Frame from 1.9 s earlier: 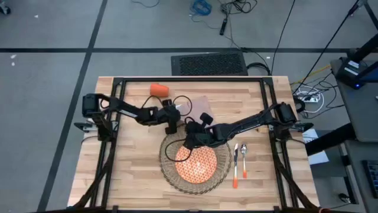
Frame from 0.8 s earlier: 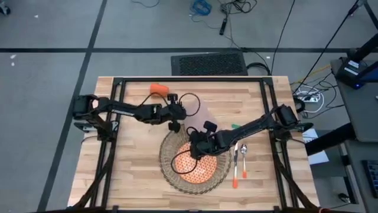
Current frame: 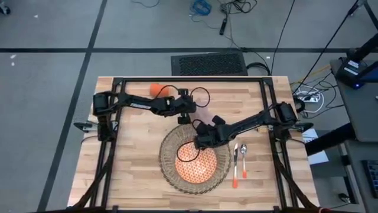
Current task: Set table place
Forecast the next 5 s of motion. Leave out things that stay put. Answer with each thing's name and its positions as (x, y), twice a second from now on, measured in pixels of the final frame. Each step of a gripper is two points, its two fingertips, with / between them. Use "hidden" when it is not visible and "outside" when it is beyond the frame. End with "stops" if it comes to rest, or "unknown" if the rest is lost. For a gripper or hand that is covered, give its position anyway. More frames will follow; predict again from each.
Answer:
pink folded napkin: (198, 117) (199, 117) (199, 117) (201, 119) (203, 121) (204, 120) (199, 120) (193, 121) (189, 122) (191, 123) (183, 122)
left gripper: (190, 110)/(190, 108) (193, 109)/(193, 108) (193, 109)/(193, 108) (193, 109)/(193, 108) (194, 112)/(195, 110) (194, 111)/(195, 109) (192, 113)/(193, 111) (189, 116)/(190, 114) (187, 118)/(189, 116) (185, 119)/(187, 118) (171, 117)/(172, 115)
right gripper: (201, 133)/(203, 130) (205, 132)/(206, 129) (209, 132)/(210, 129) (211, 133)/(212, 129) (212, 137)/(213, 130) (208, 137)/(210, 123) (205, 135)/(208, 117) (204, 134)/(206, 111) (202, 133)/(204, 108) (201, 136)/(202, 112) (204, 137)/(208, 115)

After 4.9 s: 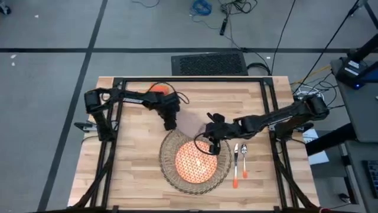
pink folded napkin: (187, 121) (170, 125) (161, 133) (160, 135) (159, 135) (159, 135) (159, 135) (160, 137) (161, 140) (160, 140) (158, 139)
round wicker placemat: (195, 158) (195, 158) (195, 158) (195, 158) (195, 158) (195, 158) (195, 158) (195, 157) (193, 156) (191, 153) (189, 150)
orange patterned plate: (196, 162) (196, 162) (196, 162) (196, 162) (196, 162) (196, 162) (196, 162) (196, 162) (194, 160) (192, 157) (190, 154)
left gripper: (174, 116)/(175, 114) (158, 122)/(159, 120) (150, 133)/(151, 131) (149, 141)/(150, 137) (154, 142)/(142, 124) (147, 140)/(137, 118) (145, 137)/(140, 121) (147, 141)/(142, 127) (148, 148)/(143, 133) (151, 153)/(144, 134) (162, 160)/(152, 136)
right gripper: (204, 137)/(208, 114) (204, 140)/(208, 118) (205, 143)/(208, 122) (200, 144)/(204, 122) (194, 138)/(200, 111) (181, 138)/(181, 112) (178, 135)/(175, 111) (176, 130)/(172, 108) (173, 125)/(171, 104) (171, 123)/(170, 104) (168, 121)/(169, 99)

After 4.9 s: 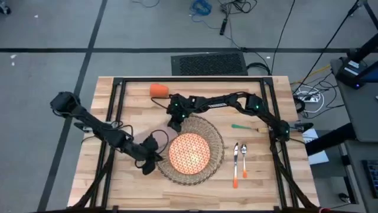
left gripper: (162, 159)/(152, 135) (161, 162)/(152, 137) (161, 163)/(152, 138) (161, 163)/(152, 138) (161, 163)/(152, 138) (162, 161)/(151, 136) (162, 155)/(149, 132) (158, 151)/(146, 130) (155, 150)/(145, 130) (154, 151)/(144, 132) (154, 153)/(143, 134)
right gripper: (168, 121)/(169, 99) (167, 121)/(169, 97) (166, 123)/(169, 97) (165, 127)/(166, 102) (164, 132)/(162, 109) (167, 133)/(163, 114) (168, 133)/(164, 119) (171, 130)/(167, 119) (176, 127)/(173, 119) (180, 125)/(178, 119) (183, 125)/(181, 121)

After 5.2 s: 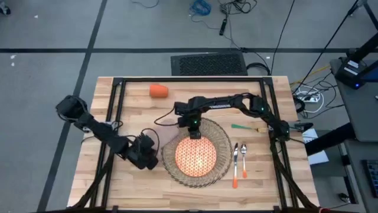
round wicker placemat: (197, 153) (192, 146) (192, 146) (192, 149) (195, 151) (199, 151) stops
left gripper: (155, 153)/(142, 134) (151, 150)/(140, 131) (151, 150)/(140, 131) (151, 150)/(140, 131) (152, 150)/(140, 132) (152, 150)/(140, 133) (152, 150)/(136, 132) (148, 149)/(139, 133) (147, 149)/(143, 133) (147, 150)/(144, 135) (148, 152)/(145, 141)
right gripper: (183, 126)/(181, 122) (181, 119)/(180, 113) (196, 118)/(197, 104) (207, 125)/(206, 112) (209, 129)/(209, 112) (211, 131)/(211, 107) (205, 133)/(208, 106) (203, 134)/(206, 109) (201, 140)/(203, 115) (200, 144)/(201, 119) (193, 143)/(194, 117)

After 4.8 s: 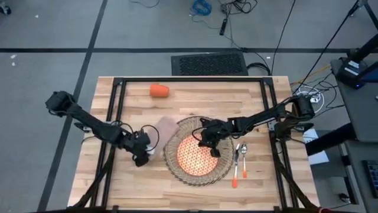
pink folded napkin: (160, 137) (159, 141) (157, 144) (155, 144) (153, 146) (152, 148) (152, 150) (153, 150) (153, 151) stops
round wicker placemat: (199, 151) (199, 151) (199, 151) (197, 150) (195, 149) (195, 149) (195, 149) (196, 151) (198, 155) (200, 159) (202, 163)
orange patterned plate: (197, 155) (197, 155) (197, 155) (195, 154) (194, 153) (194, 153) (194, 153) (195, 155) (197, 159) (199, 164) (201, 168)
left gripper: (148, 151)/(145, 139) (148, 155)/(144, 145) (150, 160)/(144, 149) (151, 161)/(144, 149) (150, 166)/(141, 151) (149, 167)/(141, 152) (149, 167)/(141, 153) stops
right gripper: (199, 145)/(201, 120) (183, 140)/(184, 114) (170, 137)/(170, 112) (165, 136)/(164, 112) (161, 134)/(161, 111) (163, 133)/(162, 113) (166, 131)/(164, 116) (170, 131)/(168, 120) (175, 131)/(173, 123) (177, 134)/(175, 128) (178, 137)/(176, 131)

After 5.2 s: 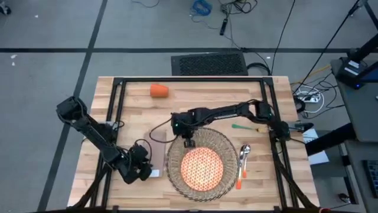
green-handled gold fork: (250, 128) (250, 128) (250, 128) (250, 128) (250, 128) (250, 128) (250, 128) (250, 128) (249, 126) (240, 125) hidden
left gripper: (152, 166)/(143, 155) (151, 169)/(141, 156) (152, 171)/(141, 157) (155, 171)/(144, 157) (156, 168)/(151, 161) (157, 168)/(154, 161) (158, 169)/(155, 162) (158, 169)/(155, 162) (158, 170)/(155, 163) (158, 168)/(155, 160) (159, 164)/(158, 156)
right gripper: (179, 137)/(177, 131) (182, 134)/(179, 123) (191, 132)/(187, 115) (209, 125)/(207, 106) (233, 126)/(231, 109) (241, 129)/(240, 113) (243, 130)/(243, 117) (245, 130)/(246, 122) (245, 126)/(246, 124) (236, 125)/(238, 123) (219, 134)/(220, 132)

